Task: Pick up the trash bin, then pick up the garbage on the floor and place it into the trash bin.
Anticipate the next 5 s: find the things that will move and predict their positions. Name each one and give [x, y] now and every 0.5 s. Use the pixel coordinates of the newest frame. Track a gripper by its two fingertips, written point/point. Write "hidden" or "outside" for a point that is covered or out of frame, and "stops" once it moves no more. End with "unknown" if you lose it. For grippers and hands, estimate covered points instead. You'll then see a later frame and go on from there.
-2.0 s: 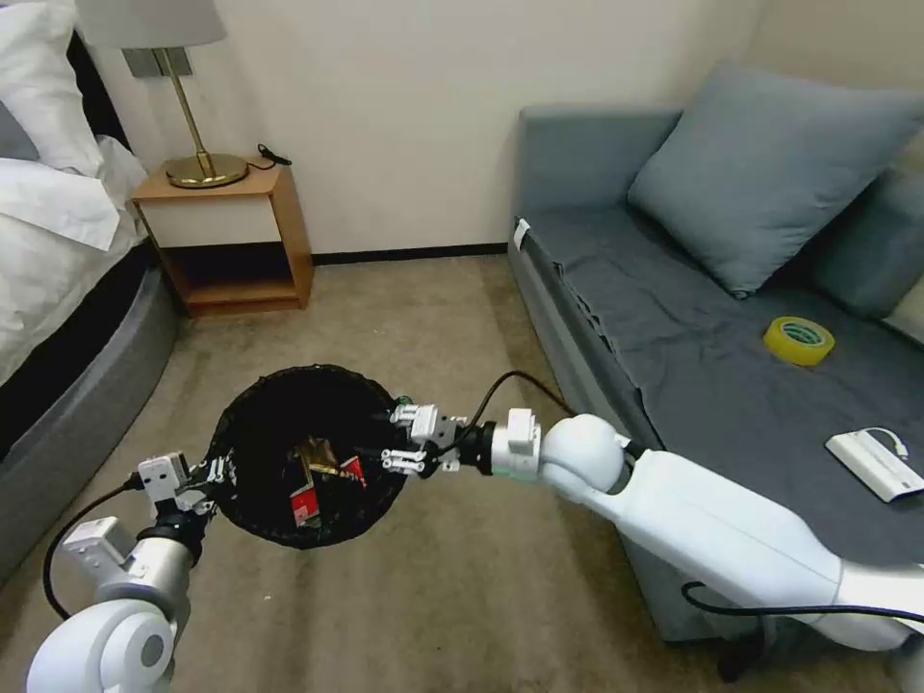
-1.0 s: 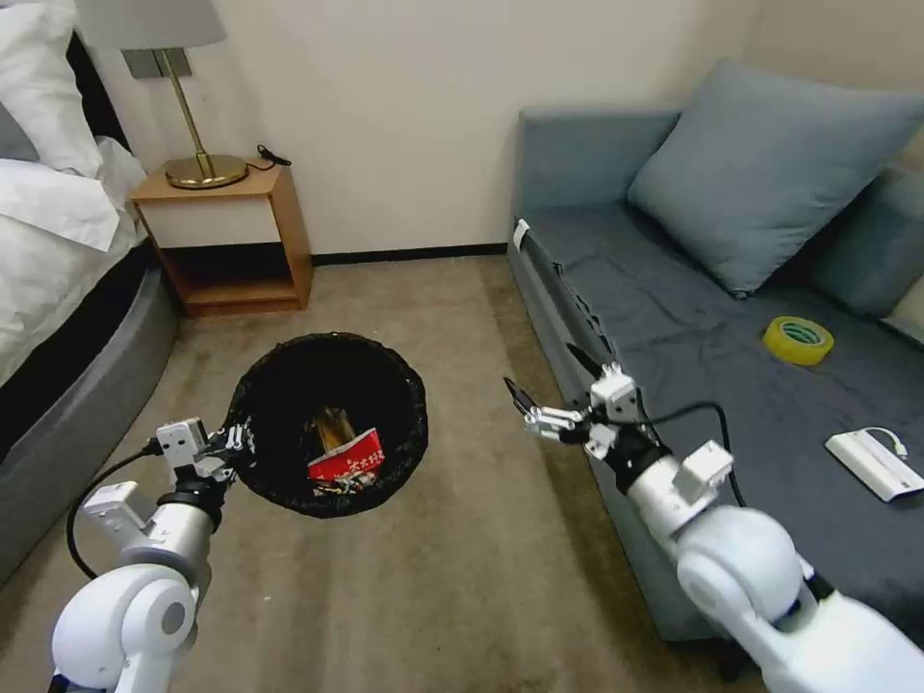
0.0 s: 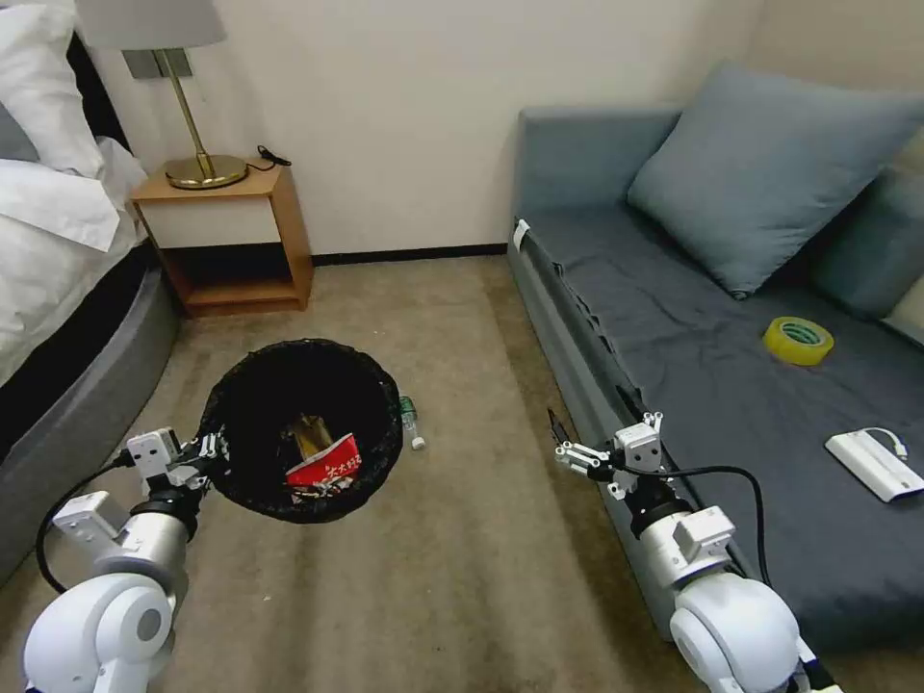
trash bin with black liner: [300, 430] [294, 426] [288, 422] [280, 419] [290, 405] [286, 406] [279, 415] [267, 420] [253, 420] [272, 405] [307, 400]
red snack wrapper: [322, 458] [317, 453] [312, 449] [305, 445] [311, 432] [305, 432] [297, 442] [285, 447] [271, 445] [292, 429] [323, 422]
plastic bottle with green label: [409, 420] [407, 425] [405, 430] [405, 441] [403, 454] [402, 475] [398, 501] [397, 517] stops
robot's left gripper: [221, 419]/[224, 418] [208, 418]/[212, 417] [203, 411]/[207, 411] [197, 411]/[200, 410] [207, 391]/[211, 390] [201, 394]/[204, 393] [196, 406]/[200, 405] [180, 409]/[183, 408] [163, 409]/[167, 408] [185, 388]/[189, 387] [232, 378]/[236, 377]
robot's right gripper: [620, 392]/[552, 414] [617, 393]/[550, 417] [614, 394]/[547, 418] [608, 396]/[541, 421] [600, 399]/[535, 424] [584, 397]/[522, 423] [561, 402]/[503, 430] [483, 432]/[435, 467] [405, 462]/[366, 499] [426, 485]/[384, 504] [416, 507]/[373, 526]

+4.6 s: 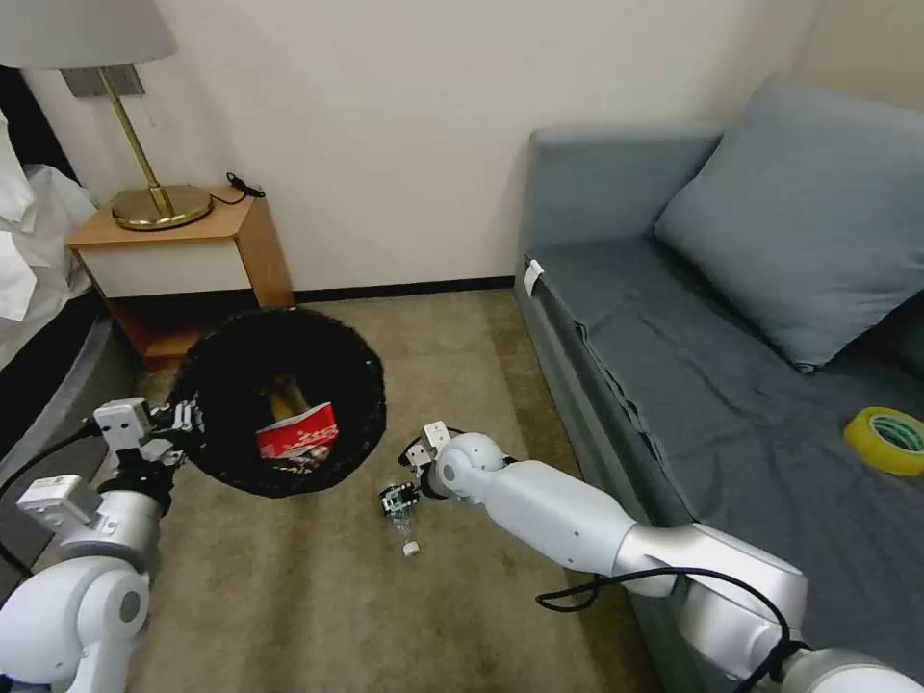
trash bin with black liner: [277, 401] [315, 400] [306, 398] [302, 403] [302, 404] [302, 404] [299, 409] [289, 414] [270, 420] [254, 432] [254, 444]
red snack wrapper: [297, 424] [329, 422] [323, 422] [319, 426] [319, 426] [319, 426] [316, 430] [307, 436] [289, 443] [276, 455] [273, 467]
plastic bottle with green label: [397, 517] [397, 517] [411, 510] [411, 510] [411, 503] [411, 497] [397, 502] [381, 494] [395, 443] [427, 364] [385, 289]
robot's left gripper: [195, 381]/[199, 381] [231, 377]/[234, 377] [222, 375]/[225, 374] [218, 380]/[222, 379] [217, 383]/[221, 383] [217, 382]/[220, 381] [216, 386]/[220, 385] [211, 397]/[214, 397] [181, 405]/[184, 404] [174, 418]/[177, 417] [176, 432]/[179, 431]
robot's right gripper: [428, 489]/[385, 507] [416, 507]/[374, 526] [445, 503]/[405, 523] [455, 511]/[417, 532] [446, 520]/[423, 534] [434, 532]/[424, 539] [418, 535]/[408, 543] [395, 517]/[384, 524] [420, 474]/[409, 481] [448, 394]/[437, 400] [412, 309]/[398, 315]

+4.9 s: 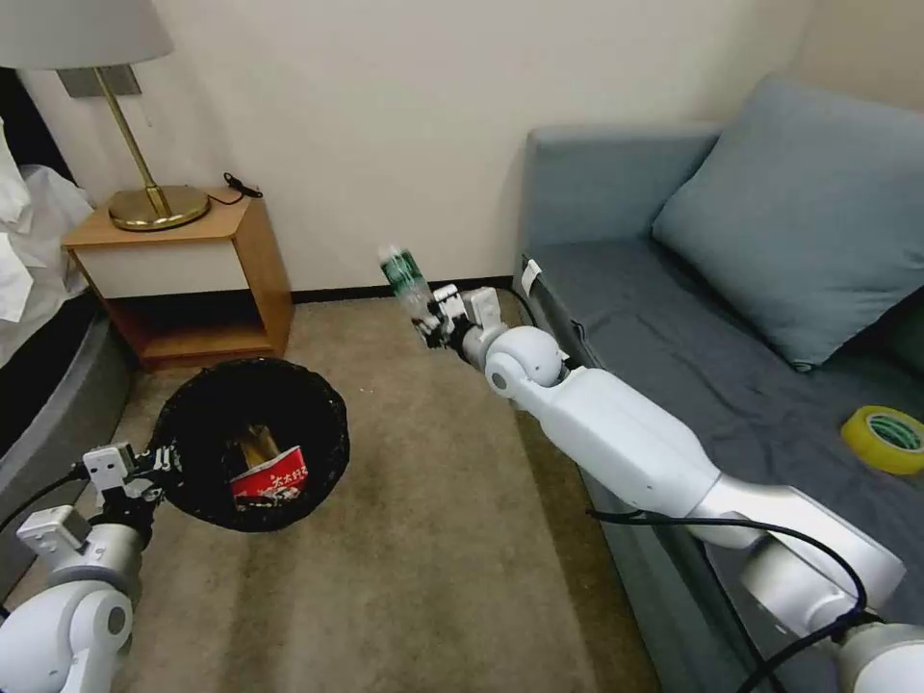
trash bin with black liner: [250, 445] [270, 443] [267, 445] [273, 448] [269, 457] [266, 475] [275, 503] [288, 512] stops
red snack wrapper: [269, 468] [290, 465] [293, 466] [293, 475] [297, 480] [295, 492] [296, 517] [304, 526] stops
plastic bottle with green label: [409, 287] [290, 295] [237, 374] [244, 422] hidden hidden hidden hidden hidden hidden hidden
robot's left gripper: [172, 431]/[175, 430] [194, 431]/[197, 430] [194, 435]/[197, 434] [200, 441]/[203, 440] [198, 447]/[200, 446] [188, 474]/[191, 472] [213, 513]/[215, 512] [227, 514]/[229, 512] [202, 492]/[233, 475] [173, 445]/[238, 427] [212, 432]/[284, 419]
robot's right gripper: [429, 316]/[416, 322] [328, 337]/[312, 348] [288, 418]/[273, 433] [296, 452]/[282, 468] [314, 439]/[279, 480] [332, 356]/[280, 411] [421, 317]/[361, 354] [491, 335]/[431, 364] [523, 327]/[461, 355] [582, 340]/[513, 356] [635, 388]/[561, 397]

